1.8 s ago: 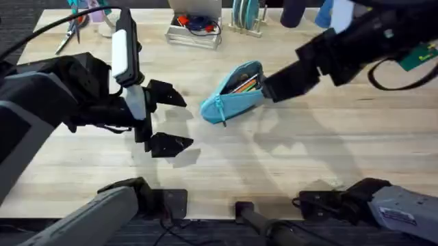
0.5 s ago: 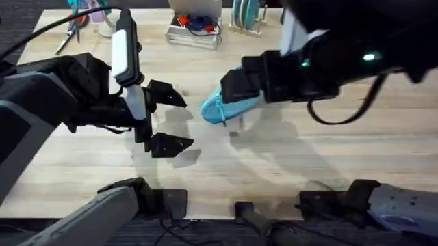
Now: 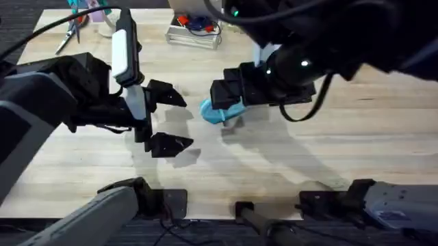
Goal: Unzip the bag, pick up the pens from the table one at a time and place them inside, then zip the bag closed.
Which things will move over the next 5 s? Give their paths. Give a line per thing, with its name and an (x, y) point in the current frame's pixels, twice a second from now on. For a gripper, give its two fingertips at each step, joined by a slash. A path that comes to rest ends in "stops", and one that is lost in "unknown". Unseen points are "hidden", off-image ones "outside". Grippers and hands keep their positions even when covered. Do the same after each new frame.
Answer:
robot's right gripper: (228, 104)/(269, 101) (221, 109)/(259, 105) (212, 114)/(246, 104) (208, 112)/(241, 101) (203, 113)/(235, 102) (203, 115)/(233, 104) (208, 111)/(234, 101) (211, 107)/(226, 102) (215, 106)/(221, 104) (217, 106)/(217, 106) (218, 107)/(218, 106)

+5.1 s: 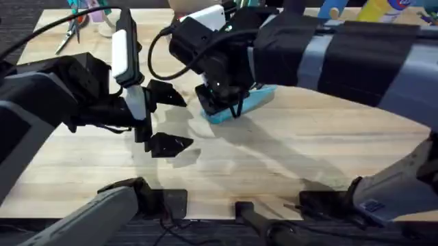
robot's left gripper: (186, 106)/(193, 138) (186, 106)/(193, 138) (185, 101)/(192, 133) (187, 98)/(193, 129) (193, 91)/(199, 118) (197, 88)/(203, 113) (205, 91)/(209, 115) (207, 99)/(208, 107) (208, 103)/(208, 103) stops
robot's right gripper: (219, 106)/(219, 106) (216, 97)/(216, 97) (216, 97)/(216, 97) (216, 97)/(216, 97) (216, 97)/(216, 97) (216, 96)/(216, 96) (215, 96)/(215, 96) (215, 96)/(215, 96) (215, 96)/(215, 96) (219, 92)/(219, 92) (231, 82)/(231, 82)

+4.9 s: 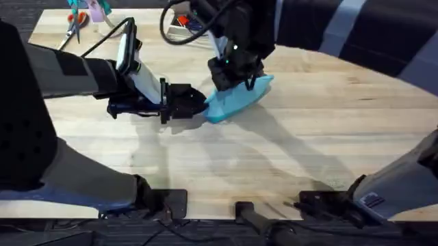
light blue zippered pencil bag: (237, 94) (237, 94) (237, 94) (237, 93) (238, 92) (247, 87) (261, 81) (264, 79) stops
robot's right gripper: (229, 84)/(229, 84) (242, 75)/(242, 75) (252, 69)/(252, 69) (264, 63)/(264, 63) (269, 61)/(270, 61) (276, 60)/(276, 60) (299, 52)/(299, 52) (285, 52)/(316, 48) (284, 54)/(317, 49) (297, 43)/(336, 38) (318, 40)/(365, 36)

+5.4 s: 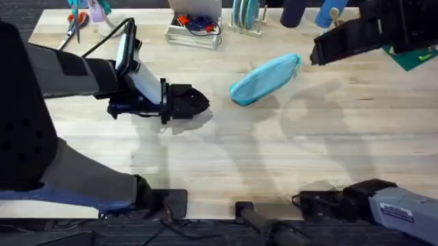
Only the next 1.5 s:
robot's left gripper: (208, 102)/(208, 102) (206, 90)/(210, 115) (206, 90)/(210, 116) (200, 76)/(204, 105)

